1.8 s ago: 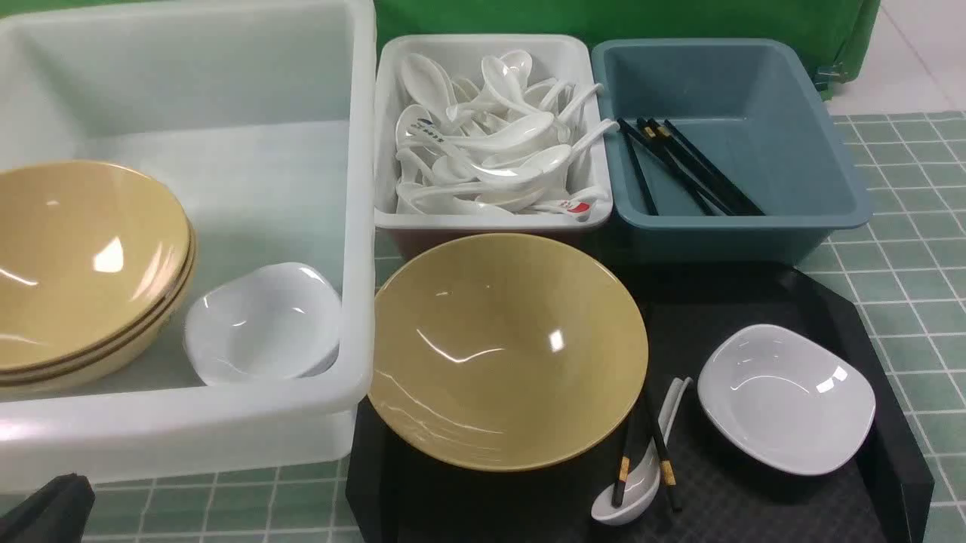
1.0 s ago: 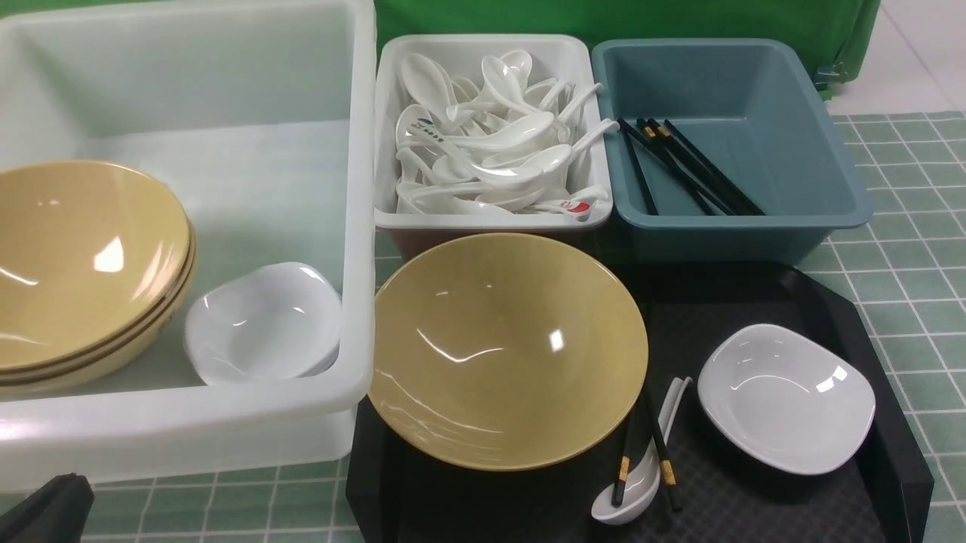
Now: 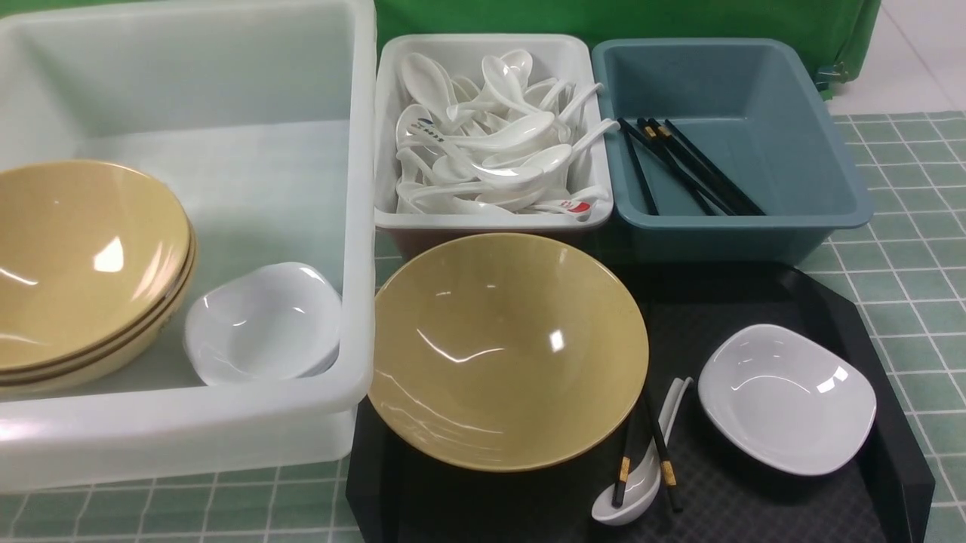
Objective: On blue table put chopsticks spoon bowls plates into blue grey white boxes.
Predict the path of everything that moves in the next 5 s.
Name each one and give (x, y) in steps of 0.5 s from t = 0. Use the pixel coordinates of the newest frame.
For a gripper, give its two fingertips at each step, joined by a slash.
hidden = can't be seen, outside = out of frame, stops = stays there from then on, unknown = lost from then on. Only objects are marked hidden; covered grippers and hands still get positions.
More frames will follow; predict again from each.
large tan bowl: (507, 351) (507, 351) (507, 351) (507, 351) (507, 351) (507, 351) (539, 359) (563, 365) (523, 322) (423, 216) (323, 109)
black chopstick with gold band: (649, 407) (649, 407) (649, 407) (649, 407) (649, 407) (649, 407) (649, 407) (649, 407) (652, 407) (660, 407) (668, 407)
robot's left gripper: outside outside outside (250, 200)/(250, 200) (504, 309)/(504, 309) (553, 366)/(553, 366) (696, 397)/(697, 397) (531, 270)/(537, 274) (461, 283)/(504, 313) (510, 297)/(516, 301) (319, 68)/(320, 68)
robot's right gripper: outside outside outside outside (874, 469)/(878, 466) (842, 475)/(846, 474) (826, 478)/(831, 476) stops

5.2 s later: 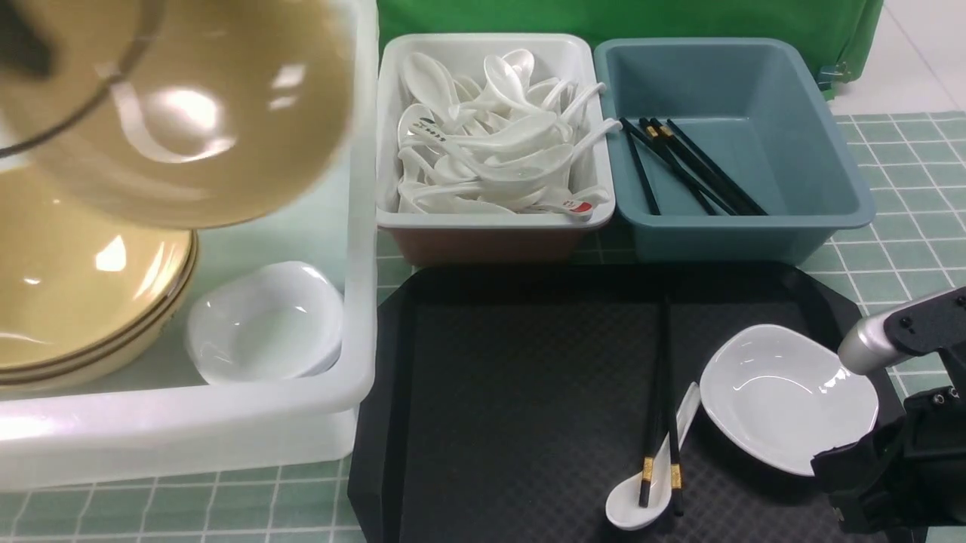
large tan bowl: (169, 81) (54, 225) (45, 253) stops
small white dish: (786, 398) (786, 398) (786, 398) (786, 398) (786, 398) (747, 422) (737, 425) (511, 244) (362, 223) (278, 304) (261, 320)
white soup spoon: (652, 466) (652, 466) (652, 466) (652, 466) (652, 466) (637, 466) (626, 464) (622, 455) stops
black chopstick with gold band: (654, 403) (654, 403) (654, 403) (654, 403) (654, 403) (646, 401) (638, 400) (634, 395) stops
black chopstick with gold band: (670, 407) (670, 407) (670, 407) (670, 407) (670, 407) (660, 403) (641, 405) (617, 401) (608, 400) stops
robot's left gripper: (34, 59)/(34, 59) outside outside outside (192, 241)/(193, 241) (48, 327)/(48, 327) (39, 298)/(39, 298) (26, 316)/(27, 316) (21, 325)/(21, 325) (34, 325)/(34, 325) (36, 323)/(37, 323)
robot's right gripper: (822, 475)/(828, 473) (814, 470)/(821, 467) (811, 469)/(819, 467) (841, 468)/(863, 454) (752, 430)/(776, 415) (718, 372)/(762, 344) (761, 410)/(785, 400) (676, 179)/(684, 176) (295, 251)/(302, 246) (270, 275)/(303, 253) (459, 85)/(513, 40)

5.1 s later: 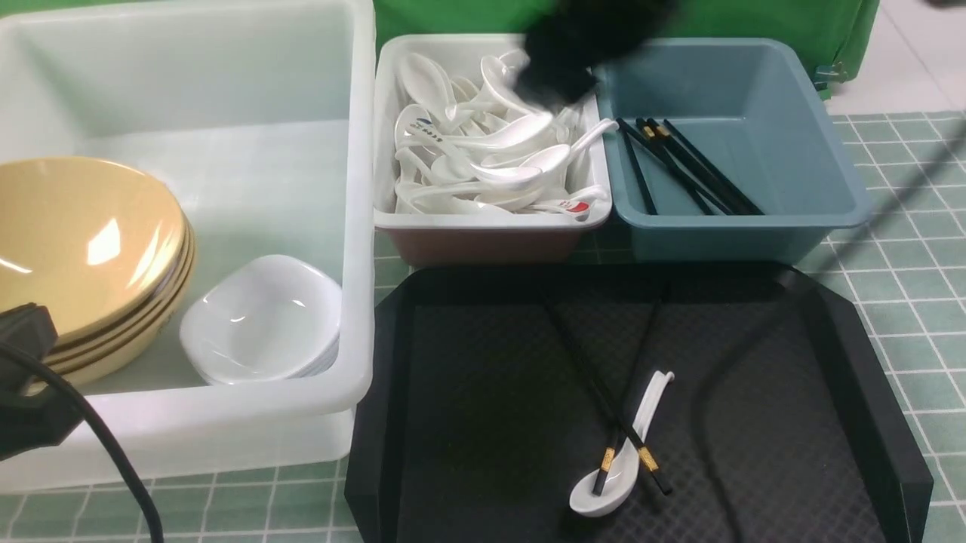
white soup spoon: (622, 451) (622, 451) (619, 457) (681, 431) (744, 405) (759, 320) (567, 140) (501, 115) (483, 131) stops
black chopstick with gold band: (632, 394) (632, 394) (628, 397) (642, 388) (655, 379) (653, 379) (652, 380) (652, 380) (651, 381) (647, 370) (707, 156)
black chopstick with gold band: (608, 400) (608, 400) (601, 397) (597, 397) (592, 398) (584, 424) (580, 466) (580, 475) stops
robot's right gripper: (544, 110)/(596, 68) (631, 421)/(679, 403) (625, 408)/(653, 400) (657, 419)/(668, 413) (711, 381)/(714, 377) (754, 325)/(757, 320) (491, 18)/(497, 13) (588, 59)/(619, 28) (677, 367)/(699, 343) (680, 408)/(686, 402) (711, 60)/(720, 53)

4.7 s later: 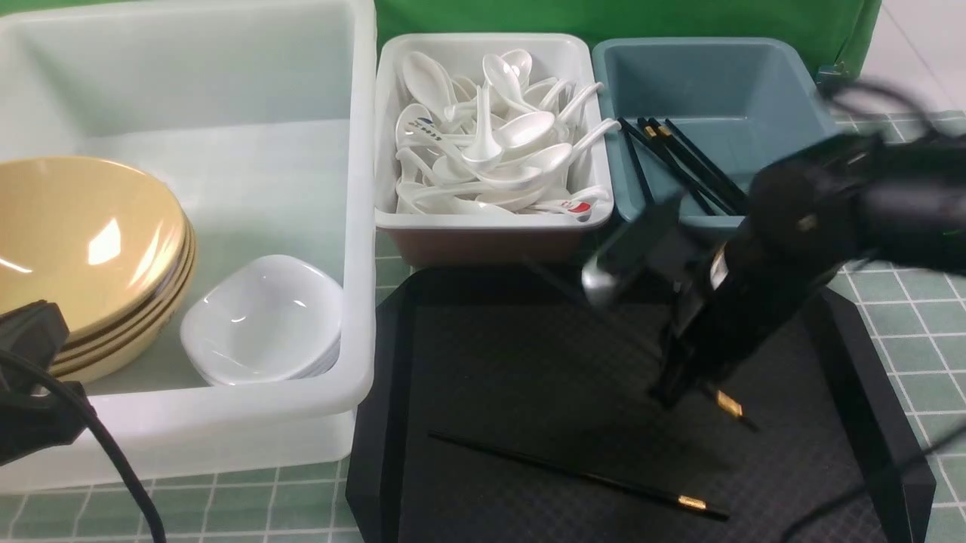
black chopstick with gold band: (642, 344) (750, 30) (707, 136) (712, 163) stops
black chopstick with gold band: (580, 475) (580, 475) (580, 475) (580, 475) (582, 457) (602, 362) (723, 27) (700, 113) (703, 136) (706, 160) (706, 164)
robot's right gripper: (672, 380)/(678, 373) (739, 27)/(748, 23) (717, 159)/(746, 153) (657, 253)/(686, 227) (642, 499)/(652, 477) (617, 428)/(621, 417) (718, 74)/(727, 70) (712, 172)/(727, 167) outside outside outside

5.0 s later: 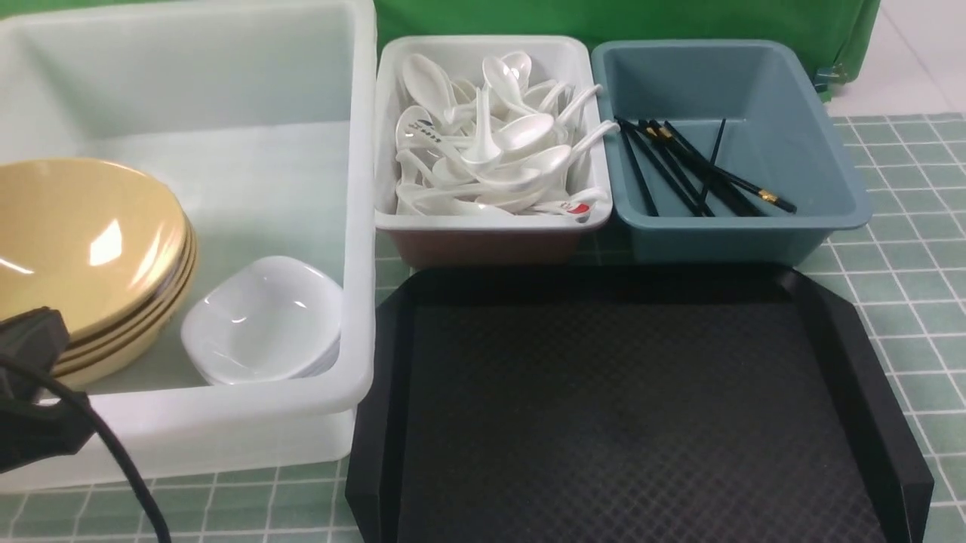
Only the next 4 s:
robot's left gripper: (50, 325)/(50, 325) (52, 336)/(53, 336) (53, 338)/(53, 338) (53, 338)/(53, 338) (51, 437)/(51, 437) (71, 489)/(71, 489) stops

